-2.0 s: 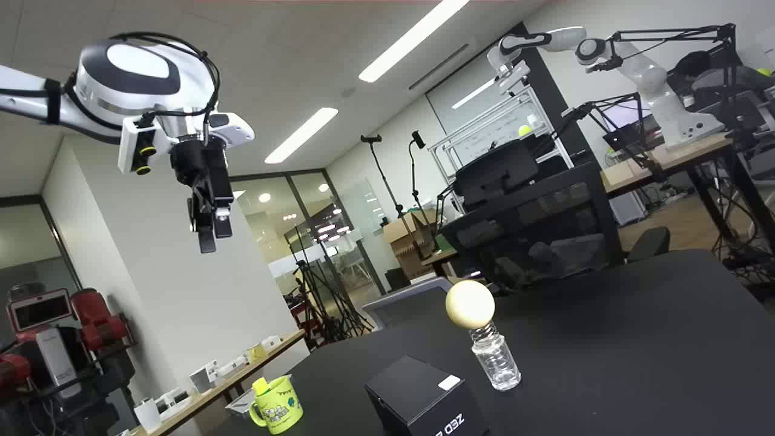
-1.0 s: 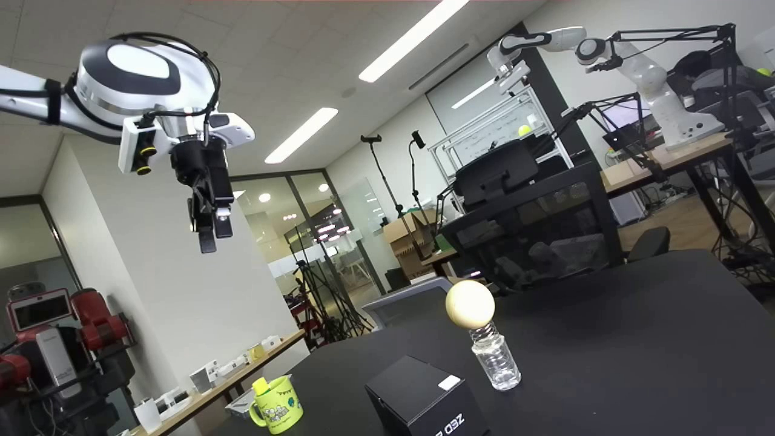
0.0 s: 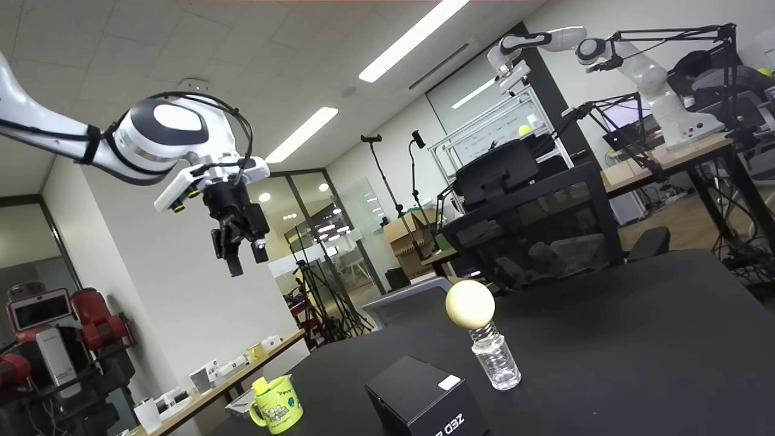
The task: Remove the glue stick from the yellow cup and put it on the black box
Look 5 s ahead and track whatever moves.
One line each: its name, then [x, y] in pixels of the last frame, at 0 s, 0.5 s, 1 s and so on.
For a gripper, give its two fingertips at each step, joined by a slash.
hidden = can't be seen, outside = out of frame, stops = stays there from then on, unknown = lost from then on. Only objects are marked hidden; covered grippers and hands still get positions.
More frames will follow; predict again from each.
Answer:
gripper: [262, 262]/[239, 275] [265, 286]/[238, 300] [247, 306]/[217, 322] [232, 320]/[199, 336] [233, 320]/[200, 336] [233, 320]/[200, 336] [242, 318]/[209, 335] [268, 332]/[237, 350] [268, 359]/[237, 377] [270, 375]/[244, 390] [267, 385]/[255, 391]

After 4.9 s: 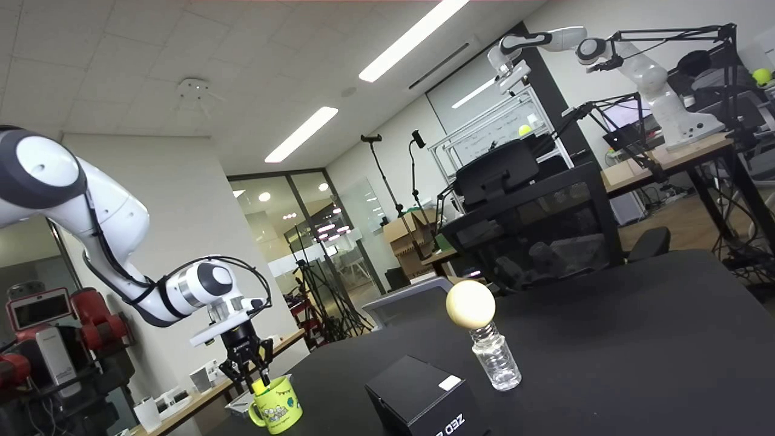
green and yellow glue stick: [269, 402] [263, 379] [278, 347] [307, 324] [334, 321] [337, 329] [341, 330] [356, 334] [372, 337] [376, 340] [378, 342]
gripper: [267, 385]/[254, 392] [261, 366]/[250, 372] [266, 324]/[255, 330] [308, 304]/[297, 311] [332, 302]/[321, 309] [334, 310]/[323, 315] [335, 311]/[324, 317] [353, 306]/[342, 311] [369, 316]/[358, 321] [372, 324]/[361, 329] [375, 324]/[357, 331]

